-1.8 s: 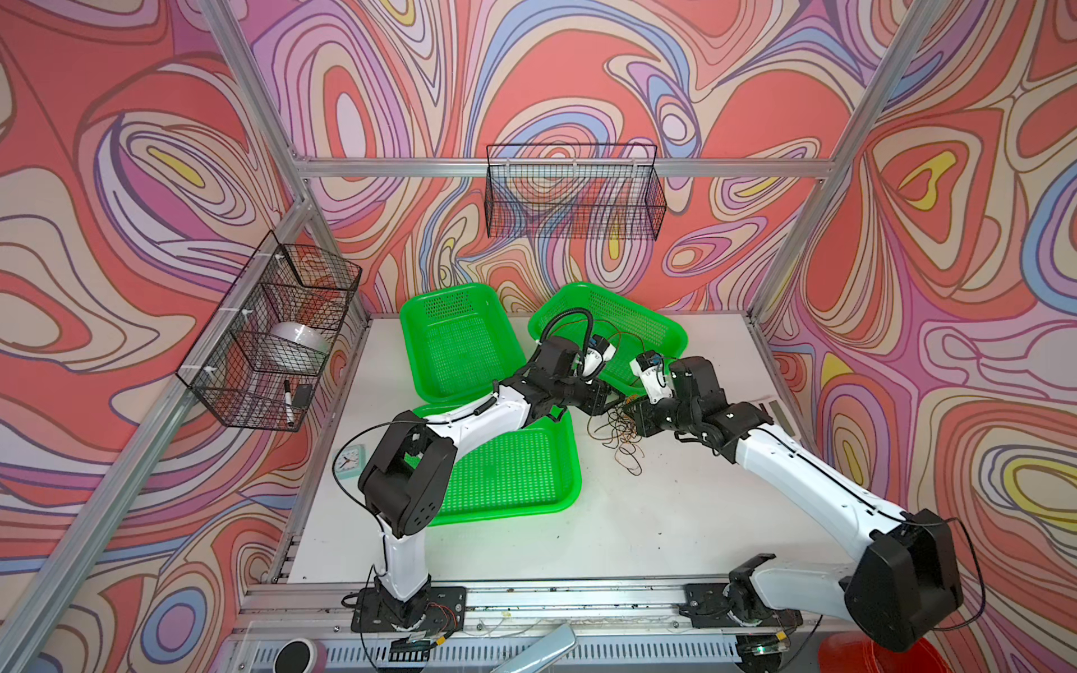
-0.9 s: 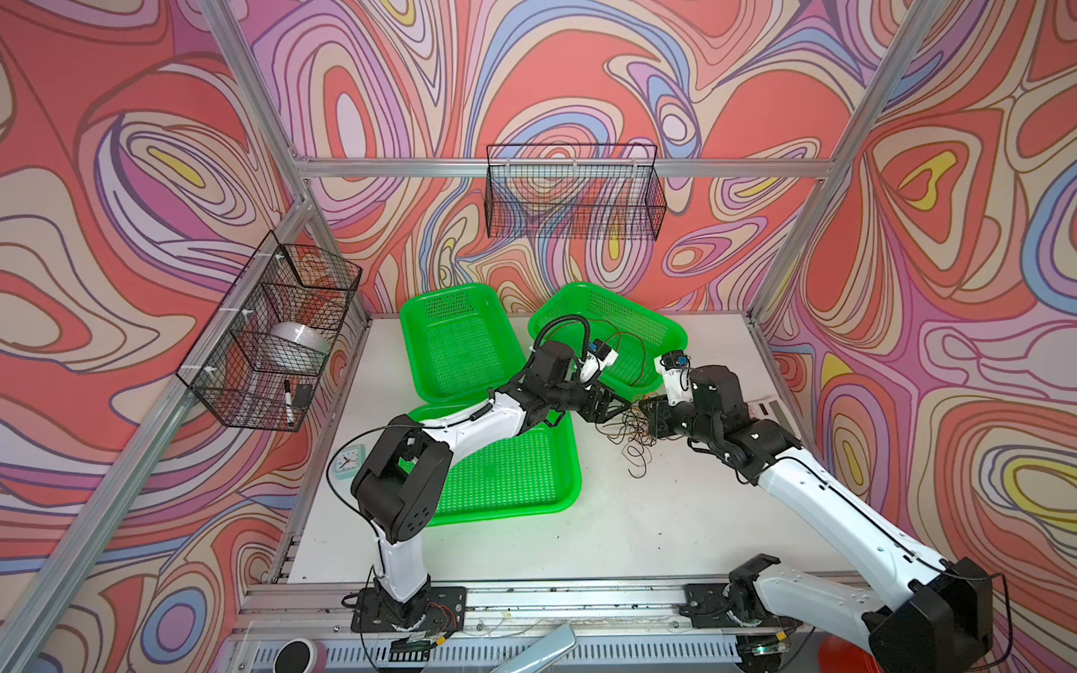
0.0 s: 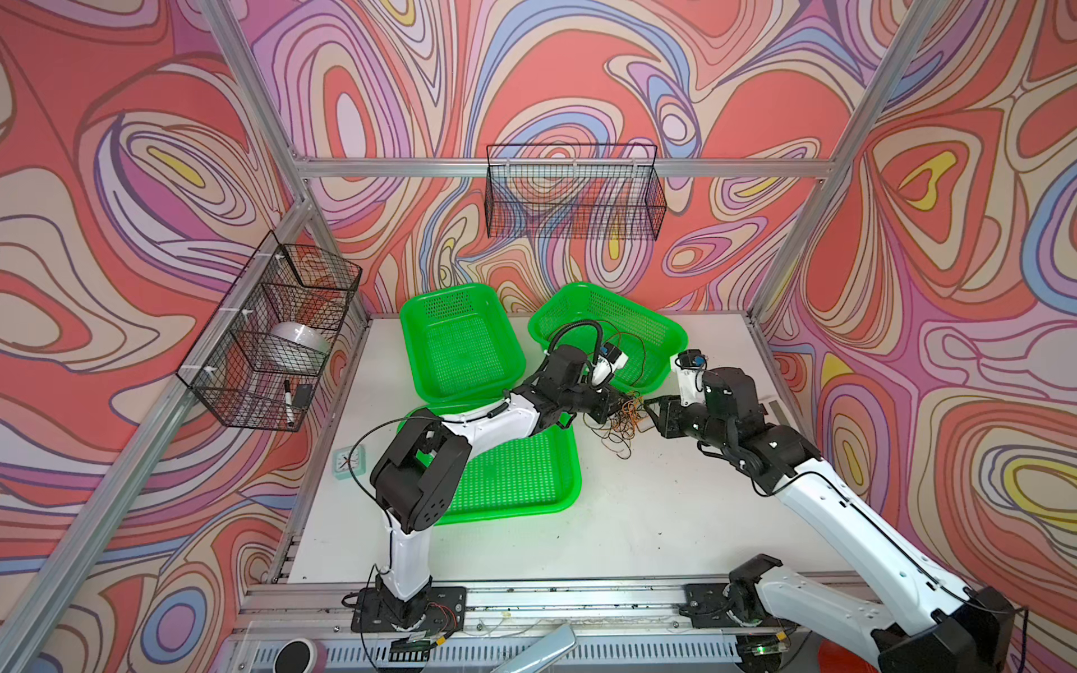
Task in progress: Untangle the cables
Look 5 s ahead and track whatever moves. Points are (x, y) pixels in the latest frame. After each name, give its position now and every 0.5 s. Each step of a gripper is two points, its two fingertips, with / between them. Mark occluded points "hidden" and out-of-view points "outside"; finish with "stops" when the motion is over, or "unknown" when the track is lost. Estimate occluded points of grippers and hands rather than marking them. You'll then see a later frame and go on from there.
robot's right gripper: (645, 404)/(657, 403) (632, 432)/(645, 431) (630, 427)/(630, 427) (648, 411)/(648, 411) (648, 421)/(658, 419) (624, 418)/(635, 417) (623, 410)/(630, 410) (630, 409)/(637, 409) (617, 420)/(624, 420) (617, 417)/(625, 417) (613, 413)/(618, 413)

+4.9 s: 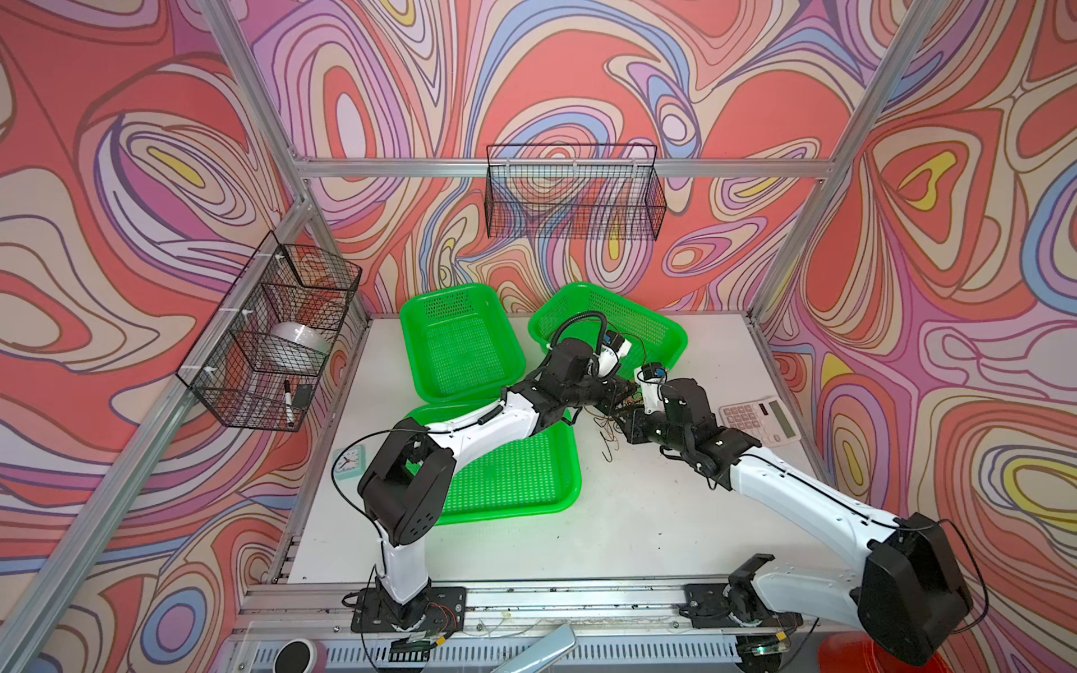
black cable: (614, 422) (614, 417) (627, 418) (643, 409) (655, 397) (643, 411) (627, 432) (628, 431) (644, 428) (662, 428) (666, 422)
tangled black and red cables: (612, 429) (616, 428) (631, 428) (649, 414) (661, 402) (647, 416) (628, 438) (629, 441) (645, 443) (663, 446) (665, 442)
orange cable: (619, 417) (621, 420) (634, 424) (657, 409) (671, 393) (655, 410) (633, 437) (633, 443) (650, 439) (673, 441) (676, 436)
robot's left gripper: (636, 388)/(637, 389) (628, 381)/(629, 381) (621, 377)/(622, 378) (617, 402)/(618, 403) (636, 397)/(637, 397) (623, 410)/(626, 411) (627, 402)/(627, 403) (635, 401)/(636, 401) (646, 389)/(647, 389) stops
robot's right gripper: (613, 413)/(619, 413) (620, 412)/(620, 412) (652, 418)/(652, 418) (700, 386)/(700, 386) (726, 361)/(726, 361) (687, 370)/(687, 370) (677, 431)/(703, 430) (634, 418)/(662, 415) (676, 412)/(682, 414) (702, 411)/(703, 411) (712, 410)/(716, 411)

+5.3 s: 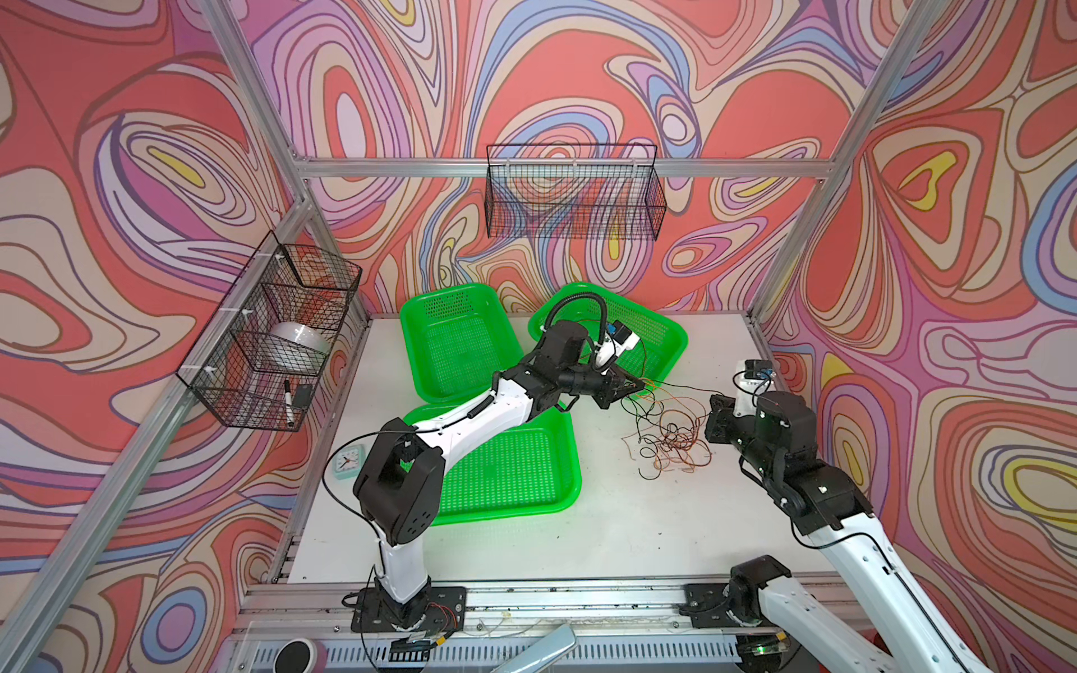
black cable: (666, 421) (633, 414) (636, 415) (642, 418) (650, 422) (650, 422) (648, 414) (650, 412) (646, 407) (646, 392) (646, 376)
tangled black and red cables: (666, 442) (641, 439) (645, 442) (649, 445) (652, 449) (653, 448) (650, 448) (653, 453) (633, 442) (628, 441) (623, 440)
orange cable: (676, 432) (650, 441) (652, 442) (659, 442) (667, 442) (668, 442) (663, 442) (663, 444) (651, 448) (649, 441) (647, 434)
robot's left gripper: (642, 385)/(643, 386) (646, 375)/(646, 376) (649, 380)/(650, 380) (653, 386)/(654, 388) (632, 386)/(643, 398) (648, 386)/(660, 399) (672, 377)/(673, 377) (679, 366)/(679, 367) (681, 359)/(682, 360) (698, 337)/(698, 338) (704, 286)/(705, 287)
robot's right gripper: (713, 398)/(713, 398) (686, 397)/(686, 397) (660, 400)/(676, 398) (669, 389)/(669, 389) (684, 370)/(684, 370) (682, 365)/(682, 365) (682, 365)/(682, 365) (675, 392)/(689, 393) (659, 410)/(675, 412) (654, 421)/(663, 425) (651, 437)/(651, 437)

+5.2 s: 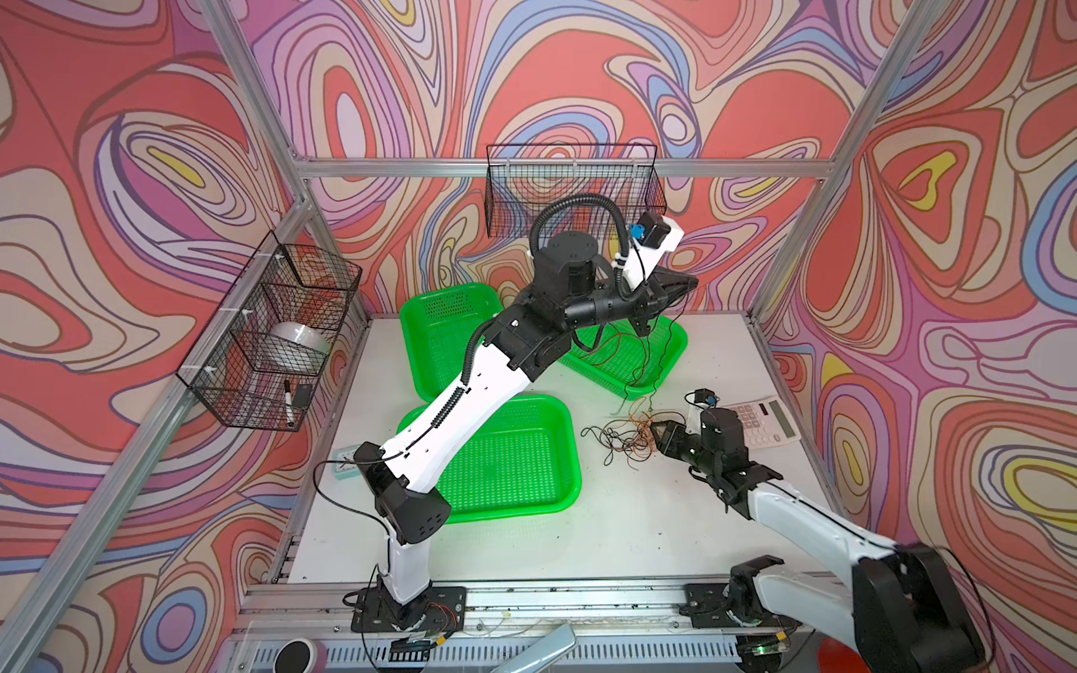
black cable: (646, 370) (647, 359) (650, 352) (646, 348) (628, 344) (598, 352) (550, 378) (506, 420) (495, 465) (491, 469) (485, 465)
robot's left gripper: (696, 282)/(696, 283) (694, 285)/(695, 286) (703, 284)/(703, 284) (708, 276)/(708, 276) (686, 265)/(687, 266) (616, 271)/(616, 271) (558, 311)/(559, 311) (512, 375)/(512, 375) (497, 430)/(498, 430) (457, 414)/(485, 419) (428, 412)/(472, 416)
robot's right gripper: (652, 426)/(665, 430) (663, 404)/(686, 403) (630, 395)/(646, 392) (629, 416)/(630, 416) (629, 413)/(642, 415) (649, 407)/(670, 408) (652, 401)/(674, 401) (648, 419)/(668, 419) (646, 423)/(669, 423) (647, 416)/(673, 414) (646, 412)/(669, 408)

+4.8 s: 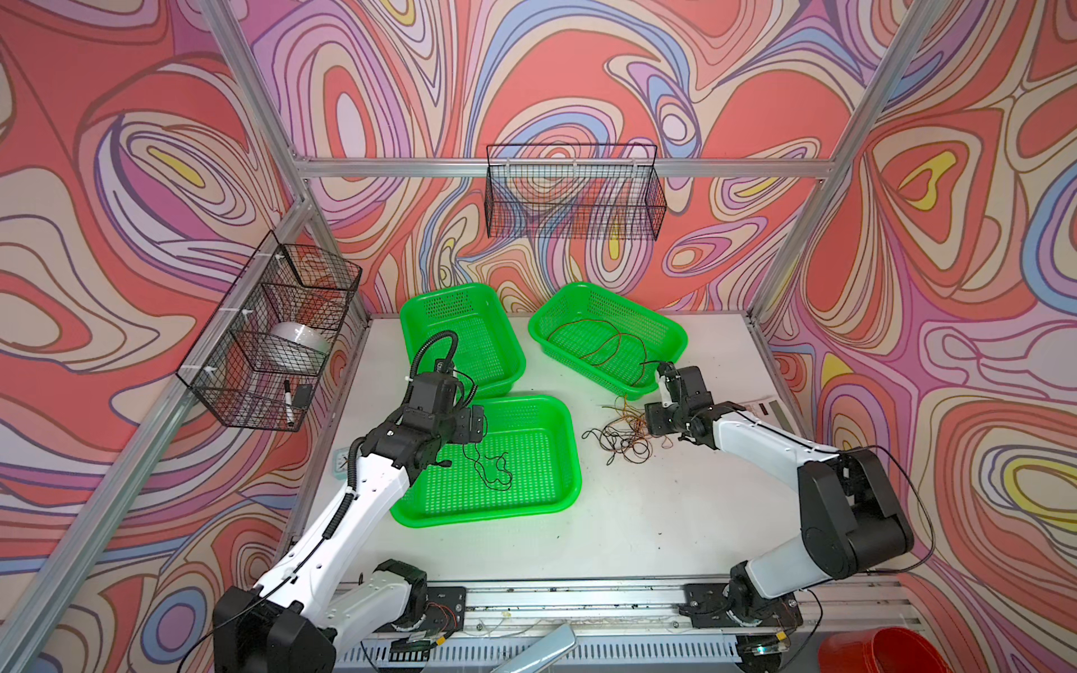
orange cable: (640, 424) (640, 424) (640, 424) (642, 426) (644, 427) (641, 425) (640, 423) (635, 418) (632, 414) (634, 410) (637, 402)
robot's left gripper: (431, 412)/(476, 415) (454, 408)/(488, 419) (484, 425)/(512, 437) (548, 388)/(573, 409) (606, 379)/(628, 406) (585, 386)/(610, 413) (579, 386)/(604, 413) (578, 385)/(604, 413) (600, 369)/(626, 400) (627, 354)/(648, 377) (647, 360)/(648, 361)
robot's right gripper: (646, 417)/(671, 413) (645, 412)/(666, 407) (647, 409)/(662, 405) (658, 395)/(658, 395) (655, 393)/(665, 392) (634, 397)/(646, 405) (629, 394)/(640, 401) (631, 390)/(631, 390) (640, 356)/(640, 356) (644, 353)/(644, 353) (646, 347)/(659, 348)

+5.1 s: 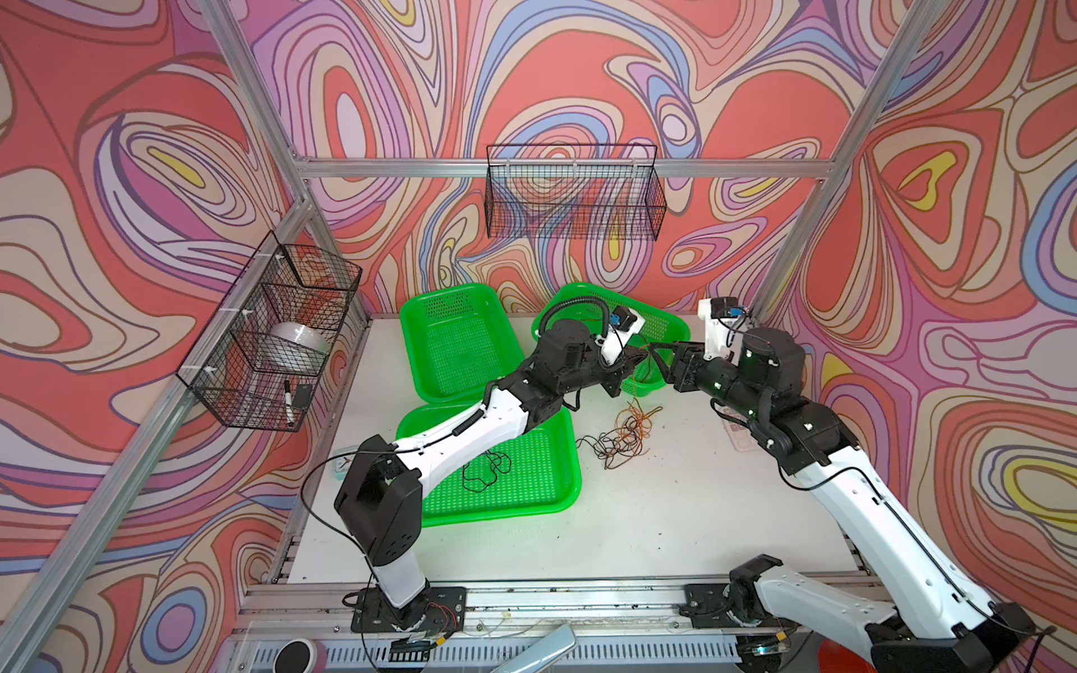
orange cable: (638, 400) (649, 364) (656, 344) (655, 334) (647, 333) (639, 332) (636, 344) (635, 364) (635, 384) stops
robot's left gripper: (646, 353)/(647, 354) (646, 320)/(646, 320) (658, 297)/(658, 298) (661, 251)/(662, 252) (658, 264)/(658, 265) (645, 270)/(646, 271) (586, 291)/(587, 292) (560, 324)/(588, 348) (595, 330)/(620, 366) (626, 337)/(646, 368) (645, 343)/(658, 363)
robot's right gripper: (651, 345)/(670, 345) (642, 402)/(665, 399) (617, 404)/(631, 403) (617, 429)/(631, 430) (622, 409)/(644, 401) (624, 389)/(624, 389) (645, 318)/(645, 318) (638, 310)/(638, 310) (633, 302)/(633, 302) (623, 302)/(623, 302) (620, 302)/(620, 302)

